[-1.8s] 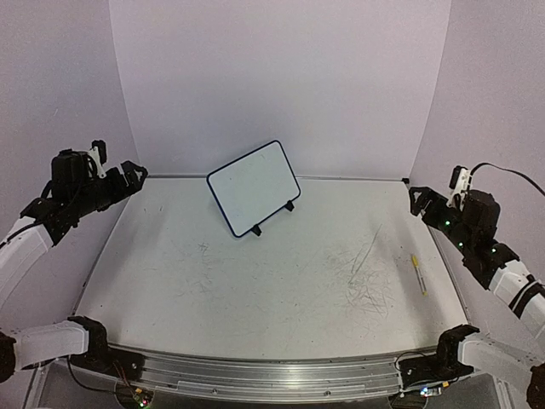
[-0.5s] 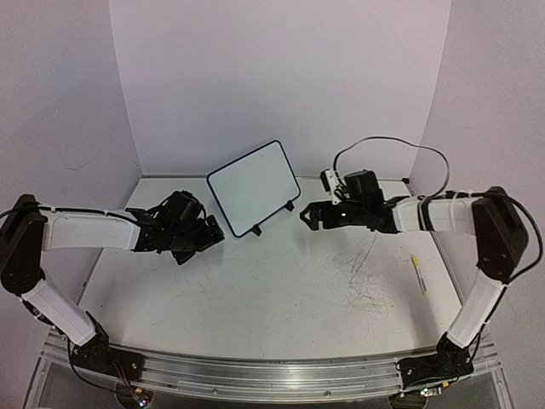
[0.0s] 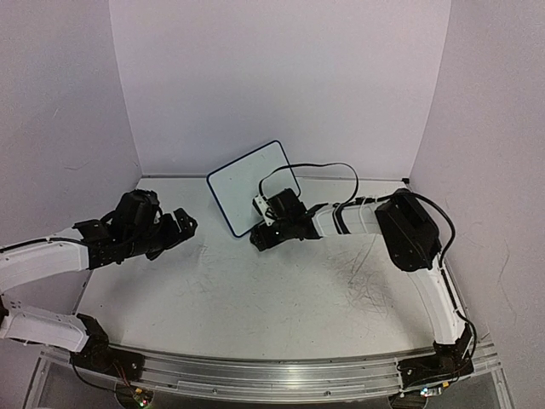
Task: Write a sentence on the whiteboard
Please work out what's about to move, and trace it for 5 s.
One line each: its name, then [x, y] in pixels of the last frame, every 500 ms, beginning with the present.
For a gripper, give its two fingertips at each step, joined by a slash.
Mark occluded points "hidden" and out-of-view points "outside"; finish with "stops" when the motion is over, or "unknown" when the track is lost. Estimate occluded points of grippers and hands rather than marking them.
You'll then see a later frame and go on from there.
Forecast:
blue-framed whiteboard: [254, 188] [254, 189] [262, 194] [270, 201] [282, 217] [294, 233] [303, 245] stops
left gripper: [197, 225]/[192, 221] [192, 224]/[188, 220] [185, 219]/[181, 215] [181, 217]/[177, 214] [187, 224]/[184, 221] [194, 232]/[191, 228] [201, 235]/[198, 231] [205, 230]/[202, 227] [212, 232]/[209, 228] stops
right gripper: [258, 248]/[250, 238] [257, 237]/[251, 231] [264, 245]/[259, 238] [271, 254]/[266, 247] [280, 274]/[275, 265] [288, 293]/[283, 283] [306, 307]/[297, 291] [339, 278]/[335, 262] [337, 276]/[332, 265] [338, 277]/[334, 267] [341, 276]/[338, 270]

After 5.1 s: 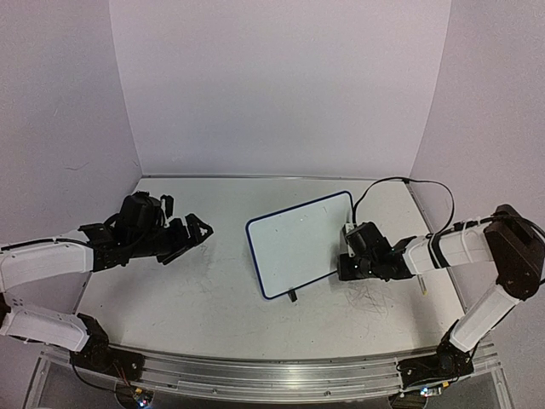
blue-framed whiteboard: [304, 245] [316, 240] stops
white marker pen: [419, 276] [419, 276] [419, 276] [419, 276] [419, 276] [419, 276] [418, 276] [420, 269] [407, 246] [317, 274] [289, 279]
yellow marker cap: hidden hidden hidden hidden [415, 261] [415, 261] hidden hidden hidden [304, 251] [272, 257]
left gripper: [213, 232]/[209, 228] [212, 231]/[209, 228] [214, 231]/[211, 227] [211, 230]/[209, 226] [214, 227]/[213, 222] [214, 227]/[213, 222] [211, 226]/[210, 221] [208, 225]/[206, 220] [208, 218]/[205, 213] [226, 226]/[223, 222] [257, 244]/[255, 239]
right gripper: [341, 276]/[339, 270] [346, 279]/[344, 274] [346, 281]/[345, 275] [374, 249]/[378, 231] [428, 247]/[413, 241] [427, 261]/[412, 256] [424, 265]/[414, 262] [423, 260]/[418, 258] [408, 236]/[405, 233] [308, 263]/[306, 260] [278, 270]/[277, 267]

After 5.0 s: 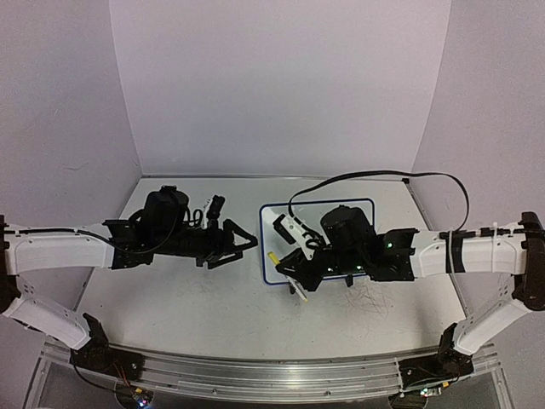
white marker pen: [289, 279] [285, 282] [286, 281] [287, 255] [293, 214] [300, 198] [302, 196] [302, 195] [302, 197] [301, 197] [301, 201]
yellow marker cap: [272, 257] [270, 262] [271, 262] [267, 237] [266, 198] [272, 185] [274, 183] [274, 182] [273, 185] [272, 185] [271, 190]
left gripper: [257, 244]/[255, 239] [271, 255]/[269, 250] [271, 257]/[270, 252] [267, 234]/[266, 230] [264, 196]/[263, 192] [270, 184]/[269, 179] [272, 182]/[271, 177] [272, 181]/[271, 177] [272, 185]/[271, 180] [272, 185]/[271, 180] [272, 190]/[271, 185]
right gripper: [278, 270]/[277, 267] [272, 270]/[271, 267] [269, 271]/[268, 267] [277, 248]/[277, 244] [291, 216]/[292, 211] [293, 203]/[294, 198] [291, 198]/[293, 193] [290, 195]/[292, 190] stops

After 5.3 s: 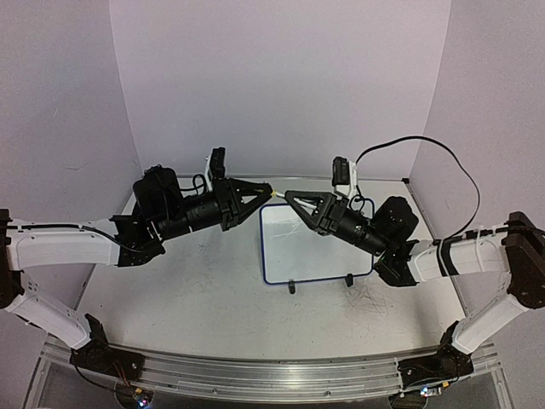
white marker pen: [301, 204] [300, 204] [302, 206] [314, 213] [326, 221] [353, 210] [361, 210] [365, 208] [366, 209] stops
yellow marker cap: [271, 193] [270, 193] [265, 194] [241, 200] [217, 206] hidden hidden hidden hidden hidden hidden
left gripper: [272, 193]/[272, 187] [272, 192]/[272, 187] [268, 193]/[267, 189] [244, 200]/[242, 195] [220, 206]/[218, 202] [225, 260]/[224, 256] [222, 274]/[222, 269] [220, 275]/[219, 269] [218, 273]/[217, 268] [217, 275]/[216, 263] [220, 263]/[221, 250]
right gripper: [284, 198]/[287, 193] [284, 199]/[286, 194] [286, 202]/[289, 197] [304, 212]/[306, 207] [321, 222]/[324, 217] [347, 211]/[350, 207] [355, 211]/[358, 206] [359, 210]/[362, 205] stops

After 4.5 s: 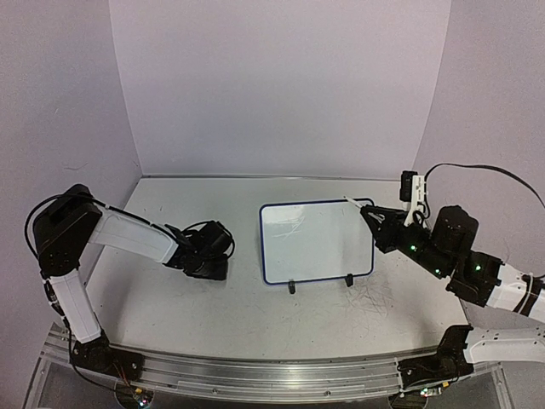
white marker pen: [367, 210] [367, 213] [364, 216] [331, 225] [301, 231] [295, 228] [292, 228] [288, 227] stops
left gripper: [217, 275]/[216, 262] [220, 262]/[221, 249] [220, 244]/[223, 231] [221, 210]/[222, 201] [237, 200]/[236, 194] [255, 213]/[255, 207] [264, 221]/[263, 216] [266, 223]/[265, 219] stops
right gripper: [360, 212]/[364, 207] [361, 214]/[364, 209] [357, 216]/[360, 212] [324, 227]/[326, 222] [293, 232]/[295, 228] [287, 228]/[290, 224] [284, 227]/[286, 223] [279, 227]/[282, 222] [278, 224]/[280, 220] stops

